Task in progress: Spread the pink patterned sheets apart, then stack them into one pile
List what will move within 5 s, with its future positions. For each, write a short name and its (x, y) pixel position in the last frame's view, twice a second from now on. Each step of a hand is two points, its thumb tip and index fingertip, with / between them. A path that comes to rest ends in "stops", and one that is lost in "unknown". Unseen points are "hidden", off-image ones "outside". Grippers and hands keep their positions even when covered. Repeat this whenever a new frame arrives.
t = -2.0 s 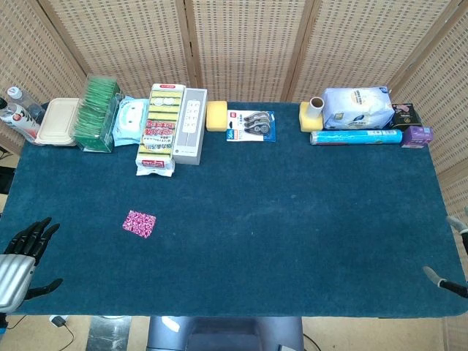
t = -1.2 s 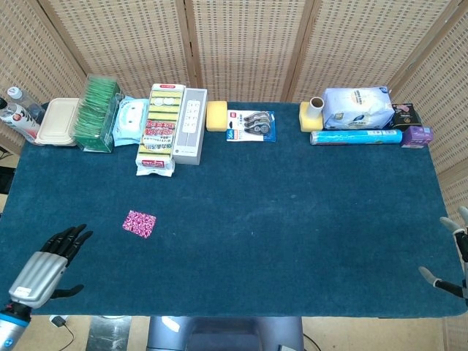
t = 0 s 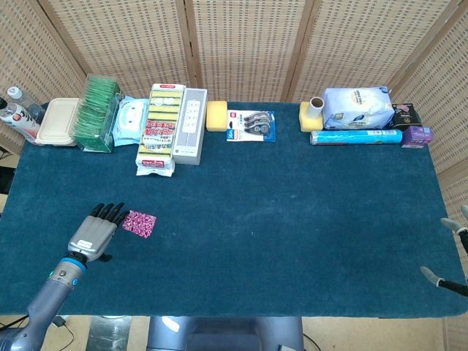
pink patterned sheet: (140, 224) (140, 224) (140, 224) (140, 224) (145, 224) (145, 224) (145, 224) (145, 224) (146, 225) (150, 225) (151, 225)
left robot hand: (112, 257)/(129, 212) (118, 257)/(132, 222) (122, 256)/(136, 220) (128, 256)/(142, 220) (136, 257)/(151, 222) (133, 258)/(152, 216) (126, 266)/(143, 223) (127, 269)/(146, 225) (135, 273)/(154, 229) (140, 277)/(162, 232) (134, 272)/(153, 226)

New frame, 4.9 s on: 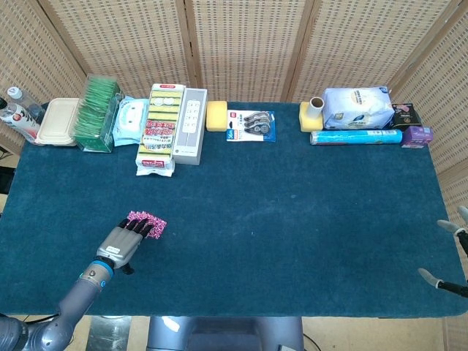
pink patterned sheet: (150, 225) (153, 226) (162, 230) (173, 235) (184, 240) (189, 242) stops
pink patterned sheet: (144, 224) (146, 224) (147, 224) (147, 224) (147, 224) (147, 224) (148, 224) (152, 222) (158, 219) (163, 214) (168, 211)
left robot hand: (134, 271)/(153, 226) (135, 274)/(156, 229) (141, 279)/(164, 233) (151, 282)/(175, 238) (156, 282)/(182, 237) (143, 277)/(166, 231) (132, 274)/(151, 228) (136, 272)/(155, 227) (142, 267)/(161, 222) (148, 261)/(167, 217) (155, 255)/(174, 209)

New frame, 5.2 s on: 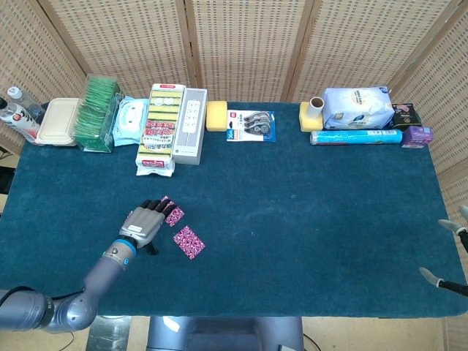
left robot hand: (157, 253)/(176, 205) (140, 257)/(158, 207) (125, 263)/(138, 212) (112, 268)/(121, 216) (117, 260)/(129, 209) (151, 245)/(173, 201) (163, 232)/(179, 197) (162, 224)/(178, 192) (165, 224)/(179, 194) (166, 225)/(178, 199) (165, 225)/(175, 200)

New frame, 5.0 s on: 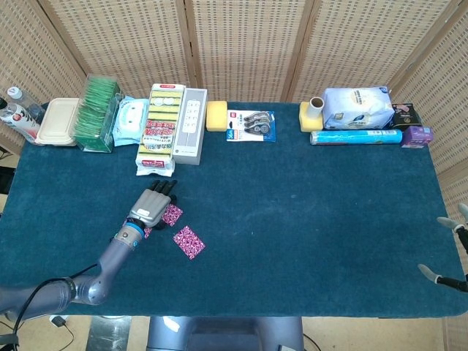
pink patterned sheet: (167, 213) (170, 216) (179, 229) (185, 239) stops
left robot hand: (165, 225)/(175, 200) (167, 229)/(179, 203) (173, 244)/(191, 216) (179, 254)/(200, 226) (181, 255)/(202, 228) (181, 256)/(202, 229) (181, 257)/(201, 228) (177, 254)/(196, 222) (147, 238)/(160, 206) (133, 237)/(144, 205) (132, 239)/(143, 207)

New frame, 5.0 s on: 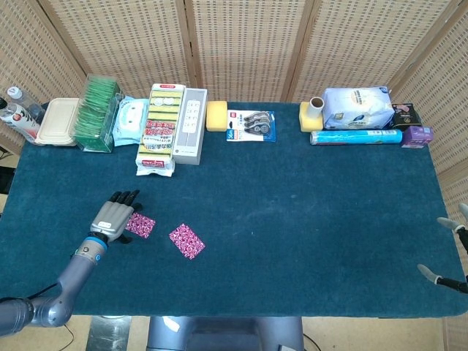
pink patterned sheet: (139, 224) (139, 224) (137, 226) (144, 227) (175, 236) (184, 242) stops
left robot hand: (132, 239)/(143, 207) (134, 239)/(146, 209) (134, 239)/(145, 212) (139, 241)/(152, 213) (169, 250)/(189, 222) (175, 256)/(200, 228) (176, 255)/(200, 227) (176, 254)/(198, 223) (162, 256)/(181, 215) (110, 275)/(120, 227) (78, 268)/(78, 217)

